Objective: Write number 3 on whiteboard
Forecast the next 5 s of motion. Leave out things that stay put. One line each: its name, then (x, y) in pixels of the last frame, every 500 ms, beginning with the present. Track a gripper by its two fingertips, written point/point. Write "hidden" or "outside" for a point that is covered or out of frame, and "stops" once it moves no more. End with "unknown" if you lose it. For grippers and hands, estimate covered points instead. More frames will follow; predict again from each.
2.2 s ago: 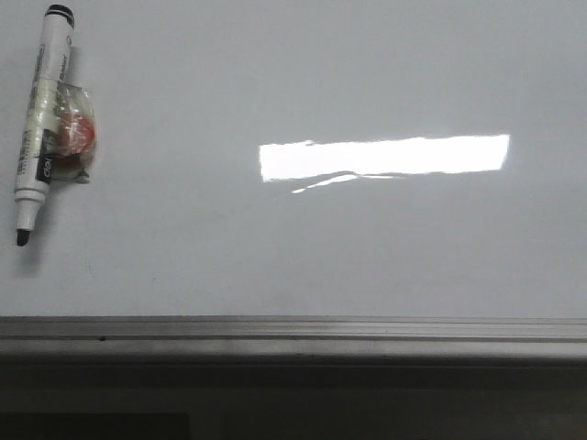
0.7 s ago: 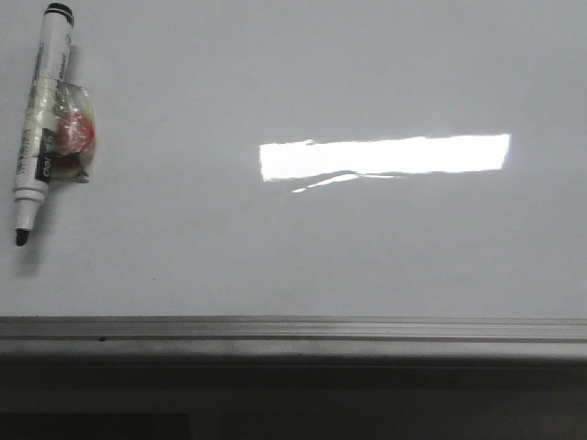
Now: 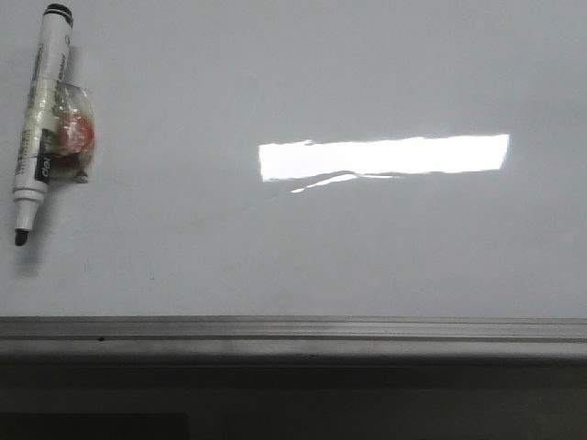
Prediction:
white marker with taped red magnet: (51, 125) (51, 125) (51, 125) (61, 126) (82, 144) (109, 169) (151, 181) (156, 177) (179, 102) (220, 34) (263, 0)
left gripper: outside outside outside (61, 170)/(52, 157) (85, 190)/(77, 177) (102, 220)/(92, 197) (134, 233)/(116, 186) (137, 231)/(118, 182) (112, 204)/(88, 131) (86, 179)/(58, 94) (72, 166)/(40, 88)
right gripper: outside outside outside outside outside outside (181, 148)/(286, 124) (132, 151)/(205, 139) (180, 77)/(222, 75) outside outside

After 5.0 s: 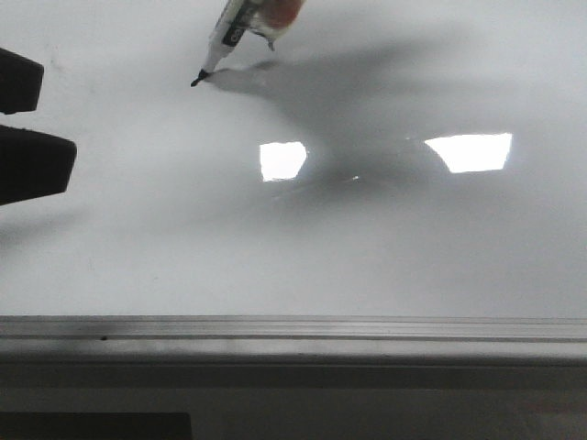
white marker with taped red magnet: (263, 0) (242, 44) (221, 88) (176, 112) (109, 103) (87, 94) (41, 124) (51, 129) (61, 135) (72, 140) (71, 140)
left gripper: (72, 166)/(40, 88) (81, 165)/(48, 87) (90, 164)/(56, 85) (109, 169)/(72, 101) (134, 177)/(93, 134) (119, 163)/(83, 136) (80, 175)/(59, 167) (86, 176)/(66, 174) outside outside outside
right gripper: outside outside outside (168, 71)/(219, 74) (79, 59)/(172, 58) (2, 51)/(214, 38) outside outside outside outside outside

